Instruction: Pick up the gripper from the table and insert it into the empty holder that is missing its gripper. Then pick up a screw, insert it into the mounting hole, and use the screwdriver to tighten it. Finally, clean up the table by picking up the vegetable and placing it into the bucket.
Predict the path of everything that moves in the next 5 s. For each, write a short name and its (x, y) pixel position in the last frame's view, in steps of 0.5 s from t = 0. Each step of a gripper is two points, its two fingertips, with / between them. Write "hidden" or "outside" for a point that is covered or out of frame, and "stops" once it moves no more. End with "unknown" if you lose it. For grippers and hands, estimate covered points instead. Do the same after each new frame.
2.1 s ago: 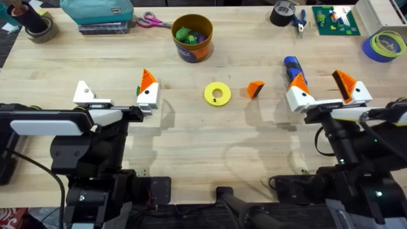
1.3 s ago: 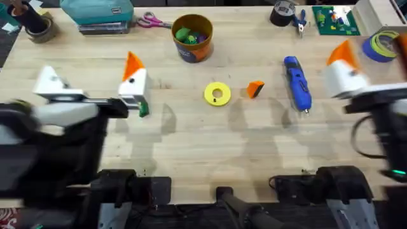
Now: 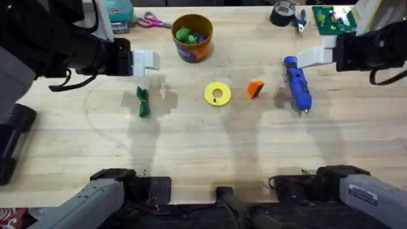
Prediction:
left gripper: (116, 65)/(154, 64) (111, 95)/(153, 93) (120, 103)/(161, 100) (130, 101)/(154, 101) (132, 92)/(144, 95) (116, 72)/(129, 75) (101, 57)/(121, 59) (104, 54)/(133, 55) (106, 50)/(145, 52) (113, 46)/(150, 53) (115, 45)/(157, 59)
right gripper: (301, 64)/(340, 64) (301, 64)/(340, 64) (301, 64)/(340, 64) (301, 64)/(340, 64) (301, 64)/(340, 64) (301, 64)/(340, 64) (302, 71)/(341, 70) (304, 89)/(342, 88) (306, 106)/(343, 105) (307, 115)/(345, 113) (308, 118)/(346, 116)

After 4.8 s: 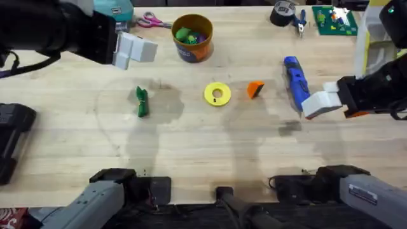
left gripper: (117, 43)/(151, 55) (113, 47)/(164, 65) (113, 54)/(177, 77) (123, 66)/(185, 88) (141, 76)/(195, 103) (159, 87)/(205, 120) (166, 92)/(208, 131) (169, 93)/(210, 136) stops

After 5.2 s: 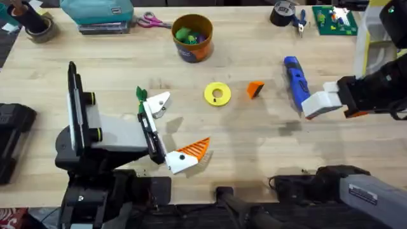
orange gripper finger with black pad: (255, 89) (255, 89) (255, 89) (255, 89) (255, 89) (255, 89) (255, 89) (255, 89) (256, 89) (258, 87) (261, 78)
right gripper: (308, 118)/(346, 116) (304, 111)/(341, 109) (292, 95)/(328, 91) (279, 82)/(313, 74) (262, 90)/(297, 79) (258, 90)/(293, 80) (249, 92)/(283, 84) (243, 94)/(274, 88) (247, 95)/(266, 90) (253, 92)/(263, 89) (257, 83)/(266, 81)

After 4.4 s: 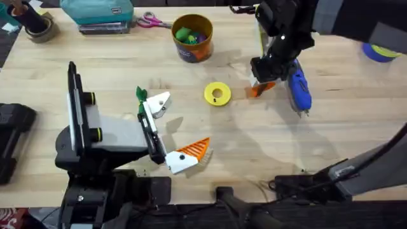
orange gripper finger with black pad: (258, 88) (261, 80) (264, 71) (265, 68) (265, 67) (265, 67) (265, 67) (254, 50) (231, 30) (220, 64) (210, 83)
right gripper: (252, 94)/(262, 90) (256, 85)/(265, 83) (260, 76)/(268, 75) (262, 72)/(269, 72) (262, 72)/(269, 72) (261, 71)/(268, 71) (261, 71)/(268, 71) (251, 50)/(257, 54) (230, 30)/(236, 37) (225, 64)/(229, 69) (212, 81)/(217, 88)

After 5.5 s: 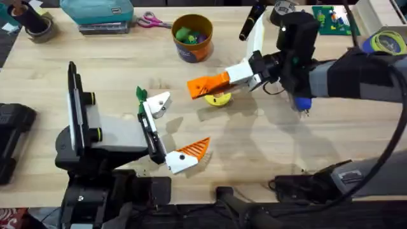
orange gripper finger with black pad: (202, 87) (199, 97) (193, 107) (187, 108) (185, 110) (183, 110) (181, 109) (178, 110) (177, 108) (175, 107) (172, 104)
right gripper: (205, 85)/(210, 92) (202, 96)/(207, 103) (195, 106)/(199, 112) (190, 107)/(194, 113) (187, 109)/(191, 116) (185, 109)/(189, 115) (182, 108)/(187, 115) (180, 108)/(184, 115) (179, 107)/(183, 114) (177, 106)/(181, 113) (172, 103)/(177, 111)

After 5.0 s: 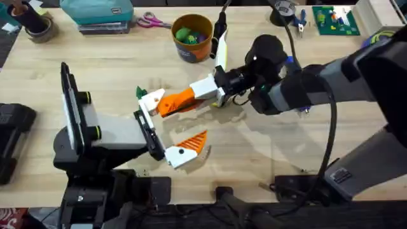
left gripper: (164, 89)/(207, 130) (164, 89)/(207, 130) (164, 89)/(207, 130) (164, 89)/(207, 130) (177, 94)/(208, 132) (190, 99)/(208, 133) stops
right gripper: (172, 103)/(177, 111) (169, 102)/(174, 110) (165, 101)/(171, 109) (162, 99)/(168, 108) (162, 97)/(169, 110) (162, 94)/(170, 111) (198, 61)/(199, 81) (228, 53)/(237, 70) (238, 74)/(257, 76) (249, 95)/(277, 81) (245, 106)/(270, 92)

